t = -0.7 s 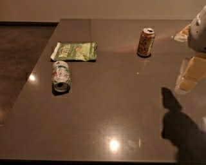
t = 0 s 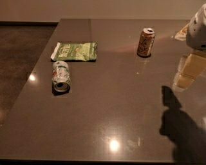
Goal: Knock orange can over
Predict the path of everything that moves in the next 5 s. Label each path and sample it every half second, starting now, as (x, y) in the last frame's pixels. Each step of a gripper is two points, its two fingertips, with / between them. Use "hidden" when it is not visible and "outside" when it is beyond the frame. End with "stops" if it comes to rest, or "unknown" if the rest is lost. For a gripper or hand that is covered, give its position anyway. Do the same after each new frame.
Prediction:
orange LaCroix can: (146, 43) (146, 43) (146, 43) (146, 43) (146, 43) (146, 43) (146, 43) (146, 43) (146, 42) (145, 39) (144, 35)
robot gripper: (177, 89)/(176, 38) (168, 79)/(177, 36) (159, 68)/(178, 34) (154, 60)/(175, 33) (150, 52)/(171, 32) (147, 47)/(166, 31) (143, 45)/(162, 31) (140, 44)/(157, 32) (140, 42)/(150, 35) (140, 39)/(146, 35) (139, 35)/(145, 31)

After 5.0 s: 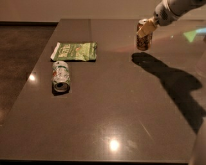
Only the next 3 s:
orange LaCroix can: (144, 35) (143, 38) (142, 41) (139, 48) (135, 54) (130, 59) (120, 66)
robot gripper: (139, 35)/(145, 31) (138, 39)/(143, 34) (137, 43)/(141, 36) (134, 51)/(138, 43) (130, 57)/(134, 49) (128, 63)/(131, 53) (125, 70)/(129, 54)

